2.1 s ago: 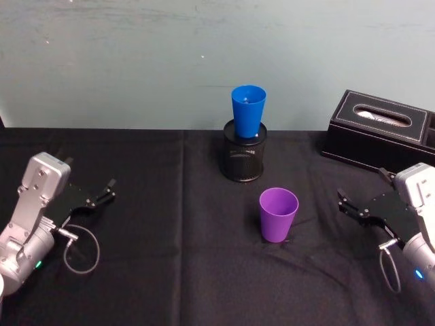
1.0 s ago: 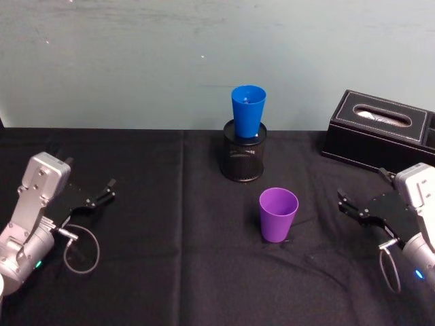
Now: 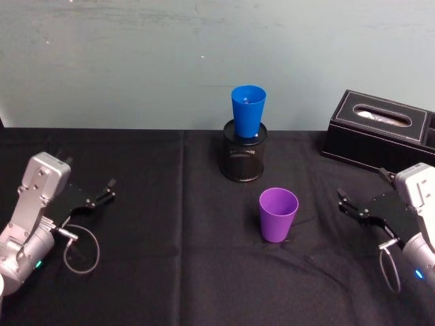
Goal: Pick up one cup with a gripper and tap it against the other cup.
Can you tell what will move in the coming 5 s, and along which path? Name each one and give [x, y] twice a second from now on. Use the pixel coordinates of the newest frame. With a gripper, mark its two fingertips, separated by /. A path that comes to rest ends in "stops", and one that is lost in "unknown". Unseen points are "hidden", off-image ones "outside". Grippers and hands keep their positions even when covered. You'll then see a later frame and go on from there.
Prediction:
purple cup: [277, 214] [277, 214] [277, 214] [277, 214] [277, 214] [277, 214] [277, 212] [274, 210] [271, 209] stops
robot's right gripper: [341, 194]/[380, 174] [320, 200]/[356, 179] [320, 211]/[357, 190] [323, 223]/[360, 201] [314, 228]/[351, 206] [295, 229]/[330, 206] [276, 223]/[310, 201] [265, 219]/[298, 197] [258, 216]/[290, 195] [252, 213]/[283, 191] [245, 212]/[275, 189]

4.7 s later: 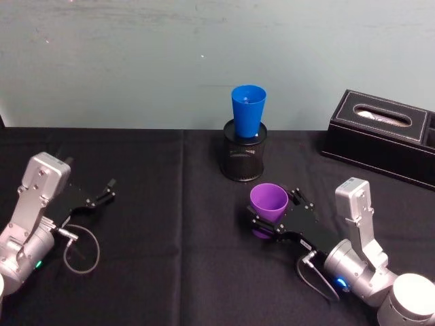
purple cup: [268, 209] [268, 209] [268, 209] [268, 209] [270, 208] [275, 199] [283, 186] [292, 169] [295, 151] [290, 136] [280, 126]
robot's right gripper: [248, 212]/[279, 190] [245, 212]/[275, 190] [248, 209]/[272, 191] [249, 208]/[271, 191] [250, 208]/[272, 191] [253, 201]/[276, 183] [263, 185]/[287, 168] [273, 169]/[298, 152] [276, 147]/[300, 131] [270, 132]/[294, 116] [259, 123]/[283, 107]

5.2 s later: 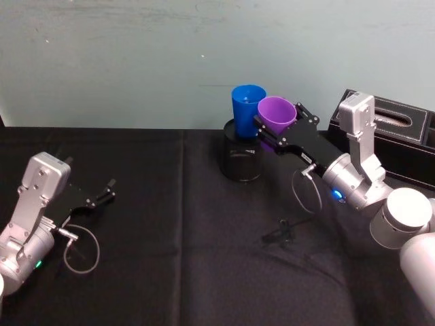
purple cup: [275, 123] [272, 119] [270, 116] [267, 115] [267, 117] [266, 120] [269, 130] [273, 141] [277, 152] [278, 164] [275, 177]
robot's right gripper: [256, 121]/[280, 105] [252, 117]/[275, 100] [249, 114]/[272, 96] [248, 112]/[270, 94] [247, 114]/[269, 96] [245, 119]/[268, 101] [250, 130]/[273, 112] [251, 137]/[274, 119] [256, 152]/[279, 133] [257, 164]/[280, 144] [254, 179]/[276, 159]

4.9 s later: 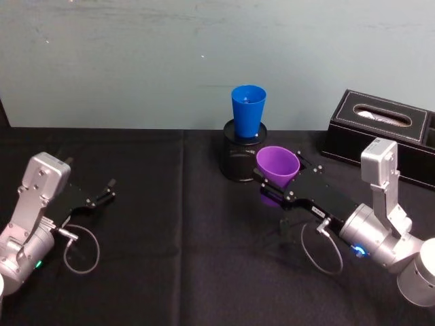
purple cup: [276, 174] [271, 187] [272, 195] [272, 203] [274, 207] [276, 211] [277, 215] stops
robot's right gripper: [255, 175]/[277, 155] [250, 187]/[272, 168] [251, 194]/[273, 175] [252, 203]/[274, 184] [254, 205]/[275, 187] [253, 210]/[275, 192] [256, 215]/[278, 197] stops

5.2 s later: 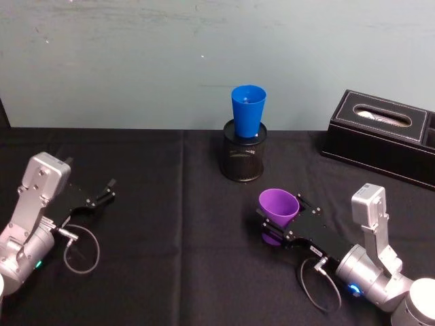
robot's right gripper: [258, 215]/[279, 196] [258, 215]/[279, 197] [258, 215]/[279, 197] [258, 215]/[279, 197] [258, 215]/[279, 196] [258, 215]/[279, 197] [258, 215]/[279, 196] [256, 217]/[281, 195] [255, 218]/[283, 194] [254, 216]/[283, 192] [257, 208]/[288, 183]

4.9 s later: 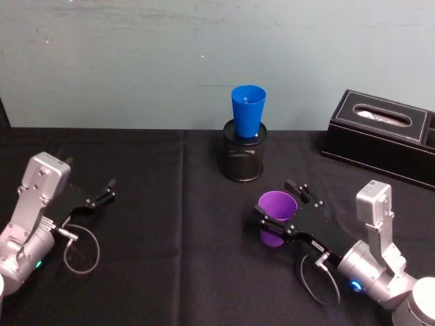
robot's right gripper: [255, 211]/[285, 186] [259, 200]/[291, 174] [256, 202]/[287, 176] [260, 199]/[292, 174] [288, 187]/[324, 167] [313, 187]/[353, 172] [326, 195]/[365, 186] [321, 200]/[358, 190] stops

